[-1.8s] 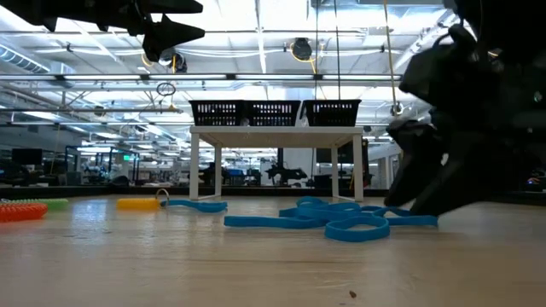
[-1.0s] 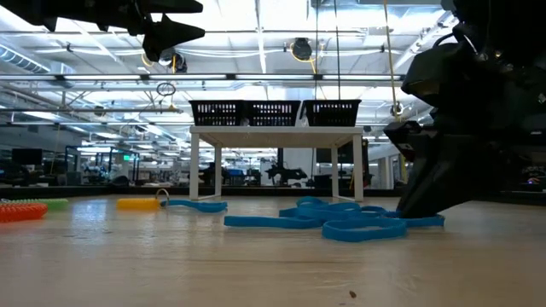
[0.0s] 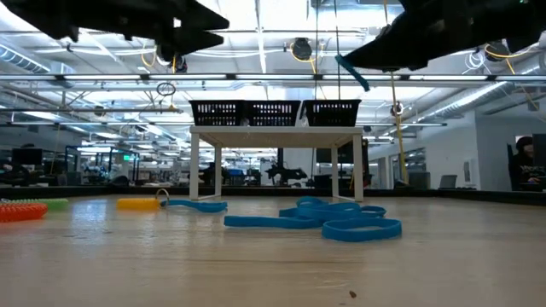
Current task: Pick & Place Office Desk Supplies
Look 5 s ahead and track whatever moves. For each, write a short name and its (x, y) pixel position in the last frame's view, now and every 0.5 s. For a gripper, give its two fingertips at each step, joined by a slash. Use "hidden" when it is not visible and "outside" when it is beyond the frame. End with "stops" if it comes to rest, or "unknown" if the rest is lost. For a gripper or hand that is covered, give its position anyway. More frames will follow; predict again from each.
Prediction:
blue rubber band: (352, 72) (342, 52) (336, 37) (341, 38) (340, 30) (341, 25) (340, 28) (339, 28) (338, 30) (336, 31) (306, 51)
robot's left gripper: (224, 36)/(230, 21) (231, 34)/(240, 20) (267, 26)/(274, 7) (288, 24)/(296, 3) (292, 26)/(297, 3) (310, 35)/(316, 8) (336, 27)/outside (338, 16)/outside (339, 5)/(340, 3) (328, 4)/(328, 4) (295, 14)/(295, 14)
robot's right gripper: (345, 64)/(345, 64) (330, 61)/(330, 61) (330, 31)/(330, 31) (331, 31)/(331, 31) (331, 20)/(331, 20) (330, 21)/(330, 21) (330, 22)/(330, 22) (330, 23)/(330, 23) (330, 23)/(330, 23) (334, 28)/(332, 31) (358, 31)/(354, 40)

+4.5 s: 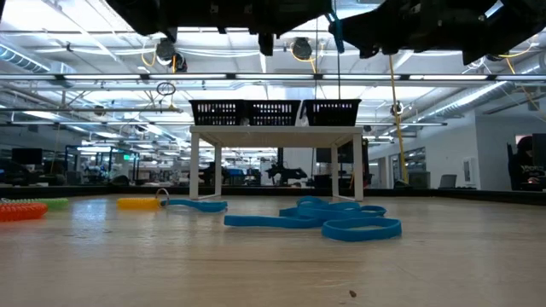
blue rubber band: (336, 31) (306, 51) (275, 72) (259, 93) (265, 96) (265, 96) (260, 101) (266, 97) (272, 97) (269, 96) hidden
robot's left gripper: (328, 4)/(328, 4) (295, 14)/(295, 14) (277, 58)/(277, 58) (269, 79)/(269, 79) (273, 81)/(274, 81) (272, 83)/(277, 79) (268, 91)/(280, 77) (267, 81)/(279, 68) (268, 88)/(282, 77) (279, 97)/(294, 84) (283, 97)/(297, 85)
robot's right gripper: (334, 28)/(332, 31) (358, 31)/(354, 40) (366, 50)/(363, 58) (367, 62)/(366, 69) (368, 64)/(366, 71) (368, 64)/(366, 71) (368, 65)/(366, 71) (367, 63)/(366, 69) stops

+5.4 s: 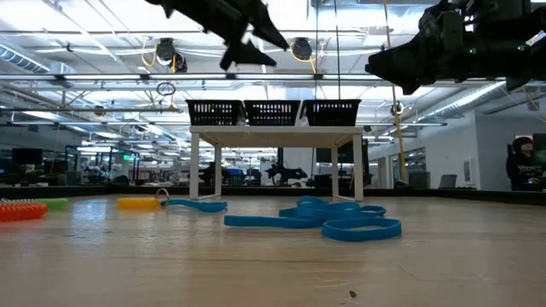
blue rubber band: (357, 211) (357, 211) (357, 211) (357, 211) (356, 211) (359, 159) (338, 96) (329, 70) (327, 67) (329, 60) (329, 62)
blue rubber band: (336, 208) (336, 208) (336, 208) (336, 208) (336, 208) (348, 195) (363, 212) stops
robot's left gripper: (275, 62)/(287, 45) (234, 34)/(242, 13) (232, 40)/(240, 19) (232, 41)/(240, 19) (232, 41)/(240, 19) (232, 40)/(240, 19) (232, 40)/(240, 20) (249, 56)/(257, 38) (283, 63)/(289, 41) (291, 68)/(298, 47) (313, 70)/(325, 46)
robot's right gripper: (369, 58)/(366, 65) (354, 63)/(346, 70) (372, 181)/(364, 181) (372, 205)/(364, 204) (367, 201)/(367, 201) (350, 131)/(350, 131) (338, 80)/(338, 80) (332, 60)/(332, 60) (332, 58)/(332, 58) (332, 53)/(332, 53) (332, 51)/(332, 51)

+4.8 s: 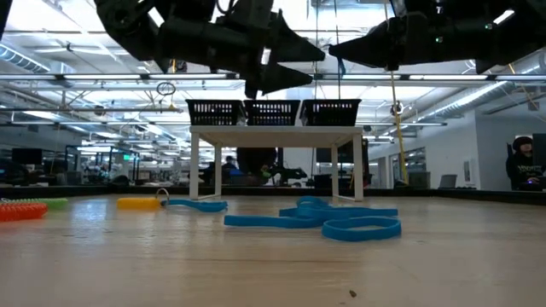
blue rubber band: (329, 61) (329, 62) (329, 63) (329, 63) (327, 63) (306, 70) (286, 77) (270, 88) (272, 95) (270, 96) hidden
robot's left gripper: (312, 76)/(324, 53) (314, 69)/(324, 49) (315, 66)/(320, 57) (317, 62)/(317, 62) (316, 63)/(317, 62) (302, 45)/(302, 44) (278, 56)/(279, 56) (263, 81)/(263, 81) (265, 90)/(266, 89) (265, 88)/(270, 84) (263, 91)/(275, 81)
robot's right gripper: (332, 51)/(332, 51) (332, 51)/(332, 51) (332, 48)/(332, 48) (332, 48)/(332, 48) (336, 41)/(334, 46) (356, 36)/(354, 44) (379, 45)/(378, 54) (384, 57)/(384, 66) stops

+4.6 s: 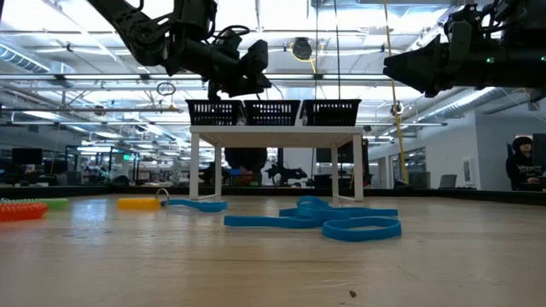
blue rubber band: (363, 212) (363, 212) (363, 212) (363, 212) (363, 212) (363, 212) (363, 212) (363, 212) (363, 212) (362, 209) (353, 199)
robot's left gripper: (264, 88)/(271, 84) (265, 91)/(277, 79) (262, 95)/(272, 76) (261, 86)/(273, 71) (269, 61)/(280, 50) (231, 53)/(240, 39) (212, 73)/(219, 59) (210, 88)/(218, 77) stops
robot's right gripper: (384, 60)/(384, 68) (384, 60)/(384, 68) (384, 59)/(384, 68) (384, 59)/(384, 68) (384, 61)/(384, 69) (381, 60)/(379, 67) (363, 88)/(358, 92) (368, 153)/(360, 152) (368, 199)/(360, 196) (361, 202)/(359, 201) (350, 186)/(350, 186)

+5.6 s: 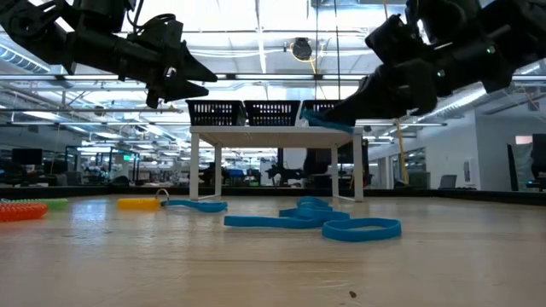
blue rubber band: (327, 121) (318, 93) (317, 87) (317, 86) (317, 86) (315, 82) (314, 79) (303, 75) (284, 68) (268, 93) (260, 100)
robot's left gripper: (210, 91)/(218, 77) (217, 74)/(221, 56) (247, 72)/(251, 49) (291, 85)/(299, 64) (301, 85)/(309, 63) (304, 78)/(308, 65) (306, 71)/(306, 71) (300, 63)/(300, 62) (281, 56)/(281, 55) (272, 79)/(272, 79) (267, 87)/(268, 87)
robot's right gripper: (329, 113)/(329, 113) (321, 86)/(321, 86) (320, 79)/(320, 79) (320, 79)/(320, 79) (320, 79)/(320, 79) (319, 72)/(319, 72) (319, 73)/(319, 73) (326, 57)/(325, 61) (340, 55)/(338, 60) (361, 58)/(358, 62) (372, 52)/(369, 58)

